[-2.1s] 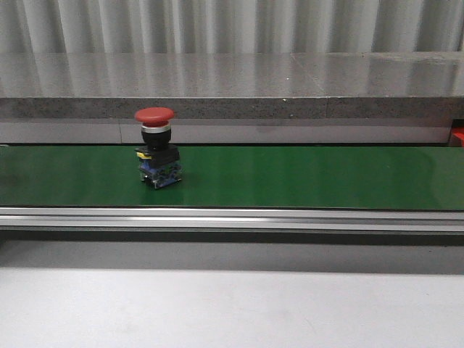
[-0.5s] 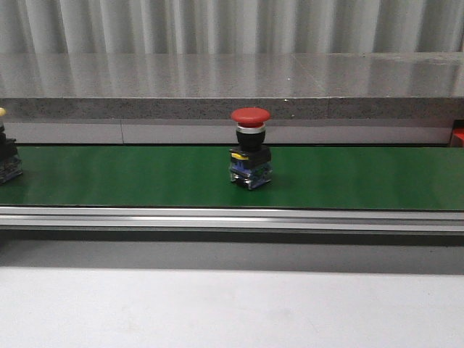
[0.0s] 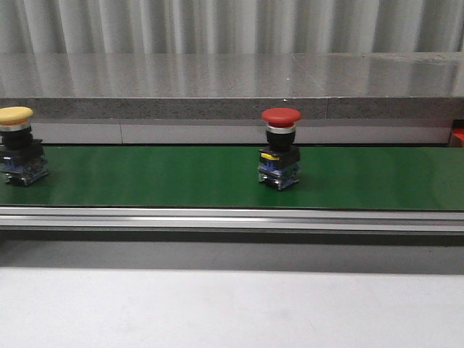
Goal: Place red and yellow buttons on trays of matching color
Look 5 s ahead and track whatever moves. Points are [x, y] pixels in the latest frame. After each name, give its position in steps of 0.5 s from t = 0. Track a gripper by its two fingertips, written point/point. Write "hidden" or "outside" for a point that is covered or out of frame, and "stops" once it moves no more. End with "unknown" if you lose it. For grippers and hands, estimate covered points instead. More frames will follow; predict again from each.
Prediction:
red mushroom push button: [280, 149] [310, 149] [339, 149] [369, 149] [413, 104] hidden hidden hidden hidden hidden hidden
yellow mushroom push button: [22, 146] [47, 146] [74, 146] [101, 146] [130, 146] [158, 146] [187, 146] [215, 147] [243, 147] [270, 147] [299, 147]
robot's right gripper: outside outside [463, 92]/outside [369, 124]/[420, 120] [367, 130]/[392, 127] outside outside outside outside outside outside

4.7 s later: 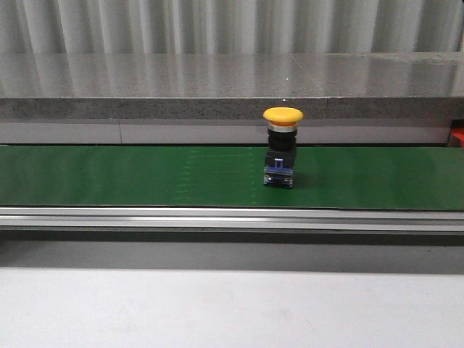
yellow mushroom push button: [282, 147] [312, 148] [342, 148] [382, 136] [415, 117] hidden hidden hidden hidden hidden hidden
robot's right gripper: outside outside [358, 118]/[392, 113] [348, 143]/[370, 138] outside outside outside outside outside outside outside

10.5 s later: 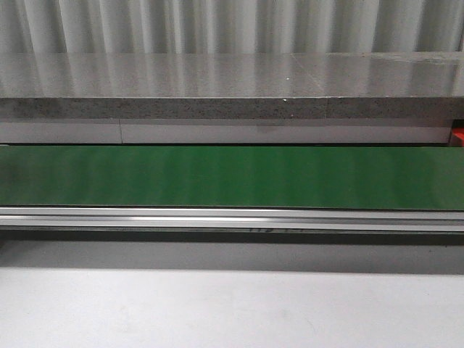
red mushroom push button: hidden [7, 142] [17, 141] [40, 141] [68, 141] [94, 141] [119, 141] [147, 142] [175, 142] [203, 142] [230, 142]
yellow mushroom push button: hidden hidden hidden hidden hidden hidden hidden hidden hidden [7, 144] [25, 144]

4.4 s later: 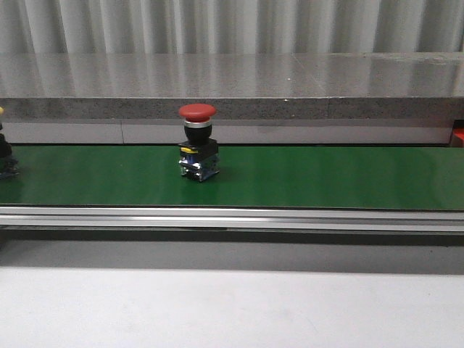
red mushroom push button: [199, 142] [225, 142] [252, 142] [280, 143] [304, 143] hidden hidden hidden hidden hidden hidden
yellow mushroom push button: [4, 144] [22, 144] [41, 144] [69, 144] [97, 144] [124, 144] [152, 144] [182, 144] [212, 144] [240, 144] [266, 145]
robot's right gripper: outside outside outside [407, 68]/[460, 69] [305, 118]/[348, 115] [319, 111]/[343, 109] outside outside outside outside outside

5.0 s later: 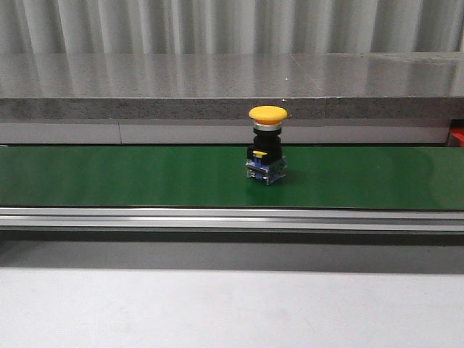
yellow mushroom push button: [267, 145] [296, 145] [325, 145] [354, 146] [397, 124] hidden hidden hidden hidden hidden hidden
robot's right gripper: outside outside [427, 68]/outside [354, 122]/[391, 118] [356, 131]/[377, 129] outside outside outside outside outside outside

